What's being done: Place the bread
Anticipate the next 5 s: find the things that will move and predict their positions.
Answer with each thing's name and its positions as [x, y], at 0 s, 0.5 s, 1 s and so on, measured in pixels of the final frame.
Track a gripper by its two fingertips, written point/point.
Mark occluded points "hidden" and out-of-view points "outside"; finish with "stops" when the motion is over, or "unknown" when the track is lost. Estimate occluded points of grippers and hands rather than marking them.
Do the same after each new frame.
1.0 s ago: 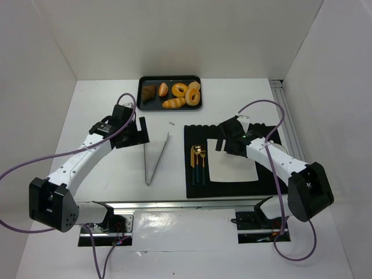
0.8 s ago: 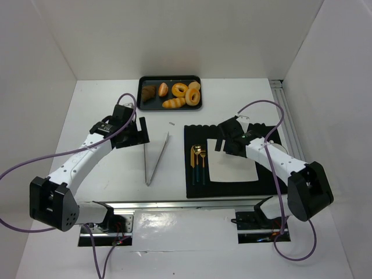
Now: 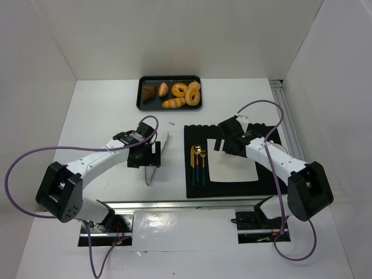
metal tongs: [153, 158] [153, 158] [152, 157] [147, 141] [147, 96] [144, 93] [145, 94] [145, 94] [146, 95] [156, 109] [203, 155]
brown croissant: [149, 93] [149, 93] [149, 93] [149, 93] hidden [149, 93] [149, 93] [147, 91] [149, 91] [164, 95] [223, 146]
robot's left gripper: [139, 166]/[157, 165] [141, 169]/[159, 168] [146, 161]/[161, 161] [147, 143]/[152, 143] [144, 101]/[153, 100] [138, 100]/[149, 98] [137, 101]/[150, 100] [140, 100]/[152, 99] [140, 100]/[149, 100] [151, 115]/[161, 116] [195, 156]/[203, 161]
robot's right gripper: [220, 148]/[239, 152] [218, 148]/[237, 153] [218, 149]/[237, 153] [218, 147]/[237, 151] [218, 143]/[237, 147] [216, 143]/[236, 147] [215, 142]/[235, 145] [215, 142]/[234, 146] [214, 136]/[234, 140] [224, 114]/[245, 120] [245, 91]/[268, 102]

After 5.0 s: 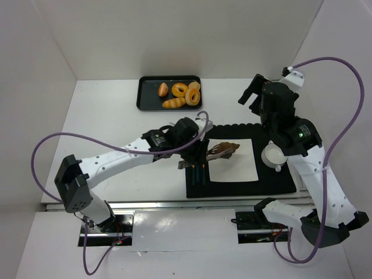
metal tongs: [206, 158] [219, 164] [211, 153] [173, 118] [179, 102] [180, 104] [183, 112] [197, 147] [196, 151] [178, 152] [161, 152]
brown croissant: [227, 149] [235, 158] [235, 161] stops
orange bagel: [193, 97] [193, 97] [193, 97] [193, 97] [193, 97] [195, 97] [204, 102] [217, 143] [218, 151] stops
robot's left gripper: [198, 157]/[206, 162] [210, 161]/[221, 168] [201, 151]/[211, 157] [164, 120]/[173, 120] [174, 101]/[183, 101] [177, 104]/[180, 104] [186, 119]/[189, 120] [194, 148]/[197, 150] [189, 148]/[199, 152] [160, 133]/[170, 136] [149, 150]/[165, 152]
robot's right gripper: [246, 91]/[269, 102] [248, 95]/[270, 105] [247, 95]/[270, 106] [246, 95]/[269, 105] [242, 96]/[264, 105] [242, 95]/[264, 104] [239, 98]/[262, 106] [239, 98]/[262, 106] [239, 98]/[261, 106] [237, 98]/[259, 106] [227, 109]/[248, 114]

